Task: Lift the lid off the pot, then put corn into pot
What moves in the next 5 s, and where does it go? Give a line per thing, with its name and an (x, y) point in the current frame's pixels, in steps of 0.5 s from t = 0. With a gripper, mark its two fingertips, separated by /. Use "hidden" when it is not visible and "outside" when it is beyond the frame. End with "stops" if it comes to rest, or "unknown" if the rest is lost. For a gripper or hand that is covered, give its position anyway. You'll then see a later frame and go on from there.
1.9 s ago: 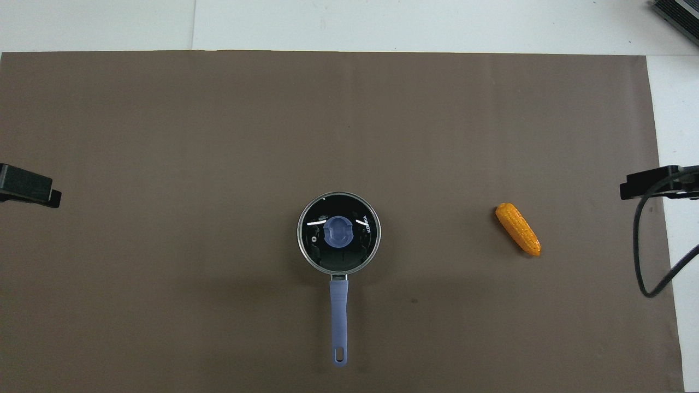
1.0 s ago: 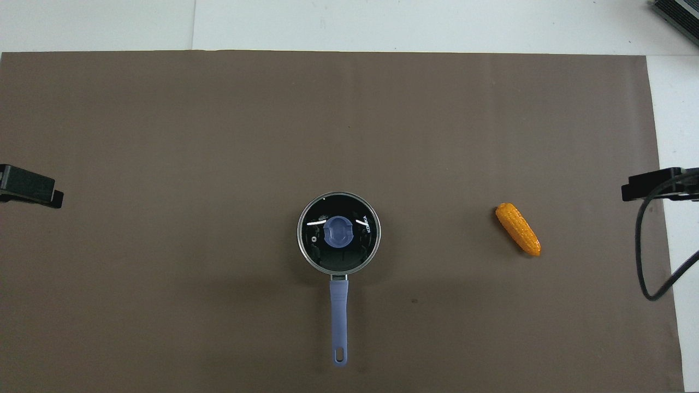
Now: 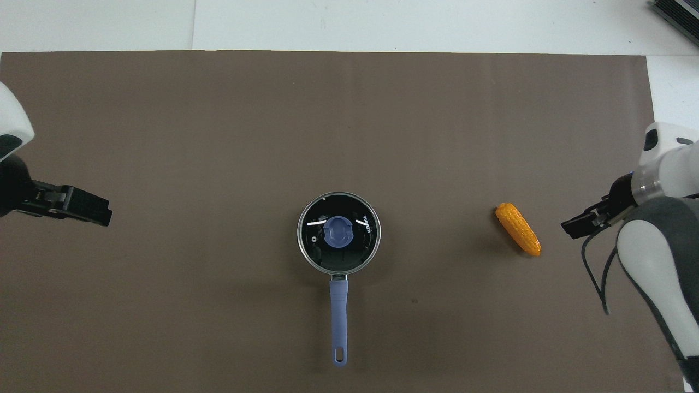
glass lid with blue knob: (339, 233) (339, 233) (339, 233) (339, 233) (339, 233) (339, 233) (339, 233) (332, 226) (271, 199) (190, 170) (147, 182)
yellow corn cob: (518, 229) (518, 229) (518, 229) (520, 227) (521, 226) (521, 226) (525, 220) (532, 211) (495, 204) (436, 198) (370, 211)
robot's left gripper: (104, 217)/(40, 210) (175, 217)/(119, 203) (242, 220)/(192, 203) (304, 223)/(259, 203) (358, 235)/(316, 220) (355, 237)/(315, 224) (346, 235)/(324, 230) (343, 228)/(323, 224) (283, 194)/(261, 191) (193, 171)/(172, 165) (143, 176)/(123, 169)
robot's right gripper: (605, 202)/(567, 226) (551, 201)/(522, 226) (533, 204)/(506, 228) (522, 213)/(511, 223) (520, 213)/(510, 223) (520, 213)/(510, 223) (523, 207)/(512, 216) (533, 201)/(520, 210) (497, 194)/(481, 201) (445, 188)/(428, 192) (356, 201)/(338, 203)

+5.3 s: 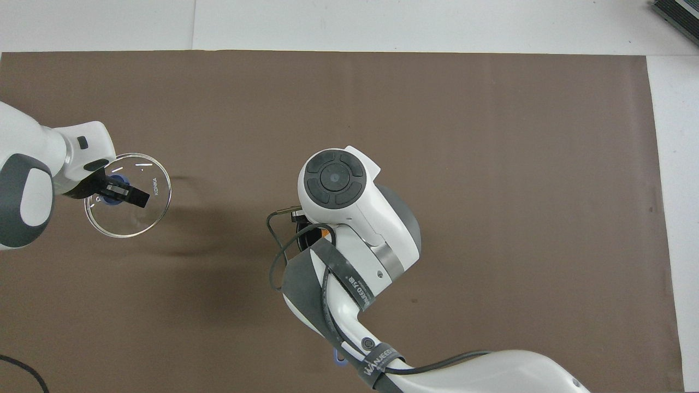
glass lid with blue knob: (128, 195) (125, 233) (136, 243) stops
robot's left gripper: (134, 197)/(115, 191) (128, 236)/(111, 230) (142, 249)/(123, 243) (131, 232)/(94, 219) (129, 207)/(92, 194) (123, 180)/(79, 169) (121, 157)/(71, 157) (95, 168)/(40, 168) (74, 187)/(14, 186) (72, 190)/(10, 194) (64, 201)/outside
robot's right gripper: (337, 214)/(321, 216) (343, 221)/(328, 223) (346, 223)/(329, 225) (365, 207)/(323, 212) (445, 171)/(396, 171) (537, 165)/(478, 158) (649, 181)/(582, 167) outside/(678, 183) outside/(640, 201) (688, 212)/(626, 206) (682, 210)/(620, 205)

